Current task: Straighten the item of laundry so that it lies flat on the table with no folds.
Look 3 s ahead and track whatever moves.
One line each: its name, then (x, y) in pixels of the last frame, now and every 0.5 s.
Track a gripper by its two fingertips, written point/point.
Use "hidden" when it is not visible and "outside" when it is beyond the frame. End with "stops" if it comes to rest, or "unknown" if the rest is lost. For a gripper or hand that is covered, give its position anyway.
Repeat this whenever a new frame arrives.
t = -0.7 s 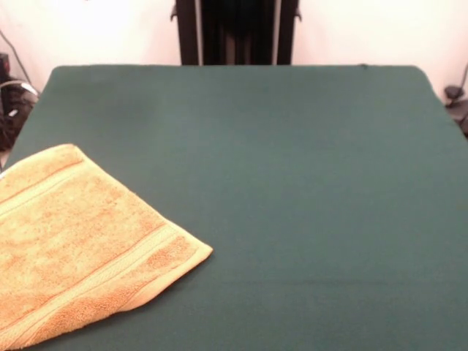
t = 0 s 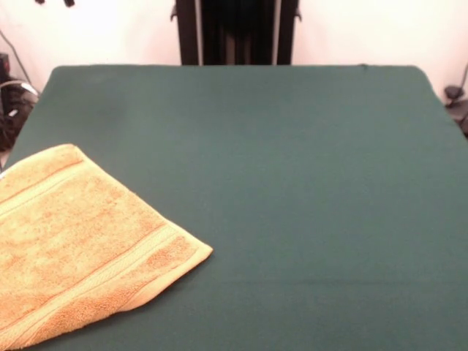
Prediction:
red and black robot gripper: (40, 2)/(70, 5) (45, 45)/(78, 46) (54, 105)/(88, 105) (48, 133)/(84, 133) (32, 135)/(70, 135) (26, 158)/(65, 159) (36, 199)/(77, 199)

